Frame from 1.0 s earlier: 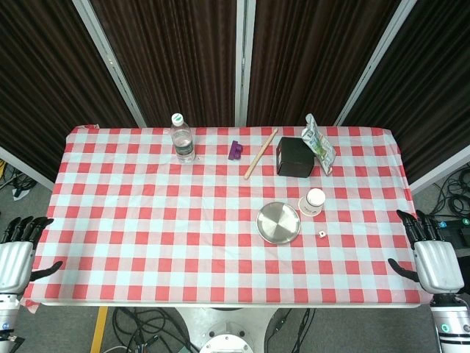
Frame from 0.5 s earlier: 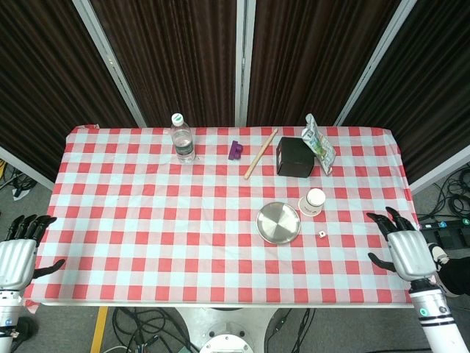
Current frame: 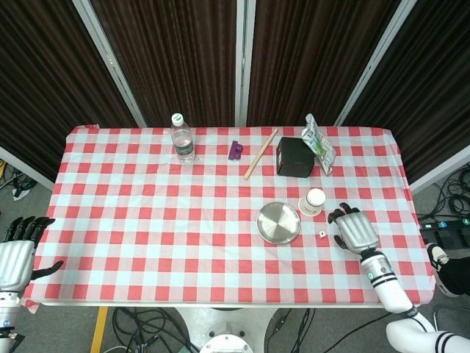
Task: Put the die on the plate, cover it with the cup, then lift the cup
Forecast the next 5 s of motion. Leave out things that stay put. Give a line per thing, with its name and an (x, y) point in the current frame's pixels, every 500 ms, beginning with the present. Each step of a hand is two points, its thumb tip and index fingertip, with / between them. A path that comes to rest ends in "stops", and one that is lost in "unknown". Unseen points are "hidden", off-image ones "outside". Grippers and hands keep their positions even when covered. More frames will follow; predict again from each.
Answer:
small white die: (322, 234) (322, 234) (321, 234) (312, 232) (283, 214) (275, 216) (277, 222) (277, 223) (277, 223) (277, 223) hidden
white paper cup: (312, 202) (312, 202) (312, 202) (312, 202) (312, 202) (312, 202) (312, 202) (312, 202) (310, 201) (309, 198) (286, 214)
right hand: (335, 237)/(329, 221) (326, 238)/(320, 227) (324, 237)/(319, 229) (315, 235)/(310, 227) (288, 220)/(282, 213) (282, 219)/(276, 208) (302, 215)/(289, 189) (319, 212)/(306, 184) (316, 208)/(305, 185) (316, 203)/(308, 184) (295, 219)/(282, 201)

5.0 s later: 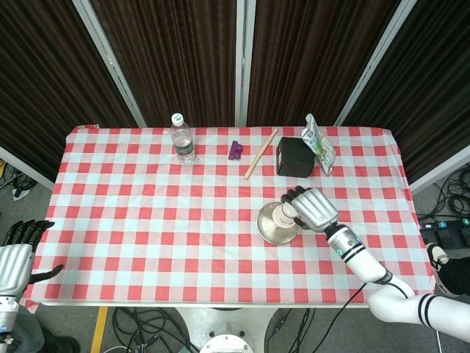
white paper cup: (286, 214) (278, 218) (279, 219) (278, 218) (278, 220) (278, 221) (275, 224) (277, 223) (277, 220) (294, 209) (322, 197)
right hand: (295, 219)/(282, 201) (283, 224)/(270, 207) (285, 225)/(272, 207) (284, 224)/(270, 206) (283, 226)/(269, 208) (283, 227)/(269, 210) (281, 231)/(266, 214) (287, 234)/(264, 204) (288, 228)/(267, 202) (303, 214)/(291, 195) (330, 203)/(322, 182)

